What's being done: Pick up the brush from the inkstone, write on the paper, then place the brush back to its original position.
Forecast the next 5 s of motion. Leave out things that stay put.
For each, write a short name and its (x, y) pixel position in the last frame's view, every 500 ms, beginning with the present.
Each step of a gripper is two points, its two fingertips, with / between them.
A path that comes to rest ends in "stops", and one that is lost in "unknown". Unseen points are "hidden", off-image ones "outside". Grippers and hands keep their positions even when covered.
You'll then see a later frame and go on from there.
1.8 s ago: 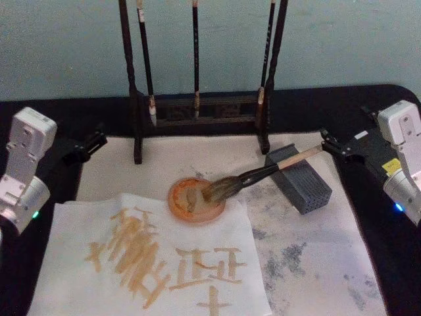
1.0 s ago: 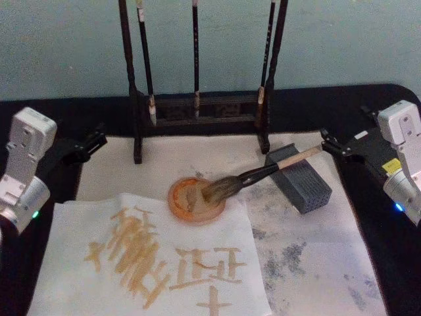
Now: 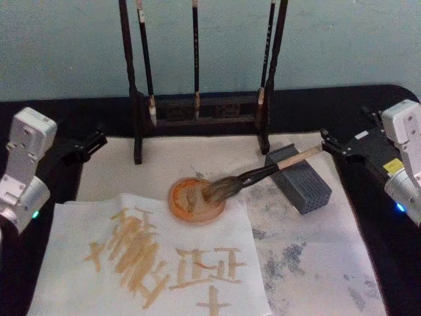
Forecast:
robot's right gripper: (324, 134)/(362, 113) (324, 135)/(363, 115) (325, 149)/(362, 132) (330, 150)/(360, 144) (339, 141)/(358, 149) (341, 136)/(355, 151) (337, 142)/(350, 160) (330, 138)/(342, 158) (323, 137)/(334, 157) (318, 139)/(328, 160) (317, 137)/(327, 157)

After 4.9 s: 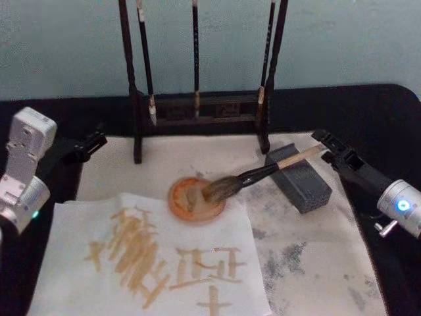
large calligraphy brush: (268, 169) (268, 169) (269, 169) (269, 169) (270, 169) (272, 166) (277, 156) (263, 163) (243, 173) (217, 181) (196, 190)
robot's right gripper: (317, 137)/(327, 157) (318, 137)/(327, 158) (319, 141)/(325, 153) (322, 146)/(324, 150) (322, 146)/(324, 150) (325, 144)/(327, 148) (334, 129)/(335, 133) (323, 117)/(325, 119) (284, 126)/(288, 125) (244, 137)/(249, 133) (208, 147)/(213, 141)

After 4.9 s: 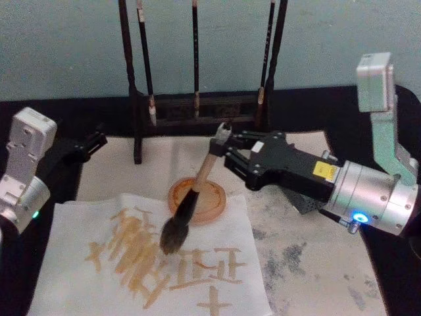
large calligraphy brush: (196, 189) (196, 194) (197, 198) (197, 203) (200, 196) (203, 190) (207, 184) (201, 199) (224, 195) (229, 186) (199, 181)
robot's right gripper: (214, 146)/(219, 140) (194, 150)/(199, 144) (193, 156)/(198, 150) (218, 158)/(223, 153) (250, 152)/(254, 147) (273, 132)/(277, 127) (237, 137)/(241, 132) (223, 156)/(227, 152) (253, 150)/(257, 146) (284, 128)/(288, 124) (238, 124)/(242, 120)

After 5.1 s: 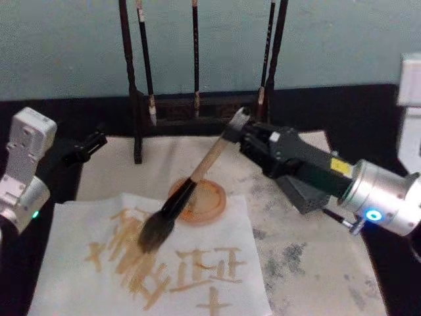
large calligraphy brush: (193, 180) (203, 195) (217, 205) (242, 185) (249, 146) (251, 131) (257, 138) (258, 143) (256, 146) (254, 150) (254, 159)
robot's right gripper: (231, 130)/(234, 126) (215, 163)/(219, 159) (246, 158)/(250, 154) (276, 149)/(280, 146) (297, 96)/(301, 93) (296, 89)/(299, 89) (305, 101)/(308, 103) (309, 112)/(312, 115) (307, 115)/(310, 118) (305, 114)/(307, 117) (304, 127)/(306, 130)

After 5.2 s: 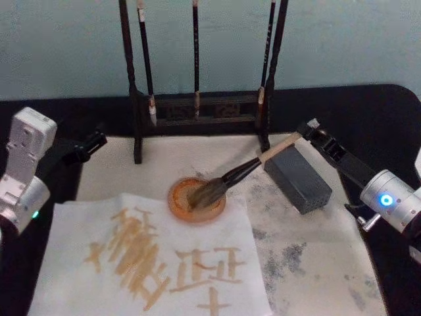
large calligraphy brush: (253, 164) (256, 166) (258, 167) (261, 167) (264, 167) (278, 168) stops
robot's right gripper: (303, 131)/(306, 134) (306, 135)/(308, 138) (308, 137)/(311, 140) (307, 136)/(311, 141) (306, 133)/(319, 145) (314, 136)/(336, 150) (311, 147)/(336, 158) (319, 154)/(347, 161) (327, 150)/(356, 155) (331, 156)/(364, 154) (318, 159)/(353, 145)

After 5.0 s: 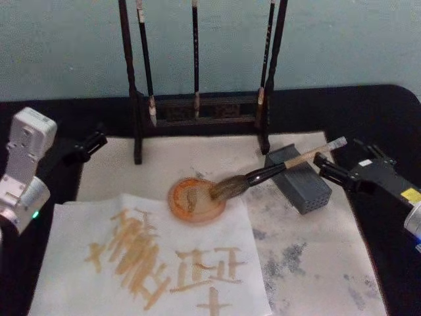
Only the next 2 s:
robot's right gripper: (318, 159)/(353, 145) (289, 157)/(324, 136) (284, 160)/(319, 139) stops

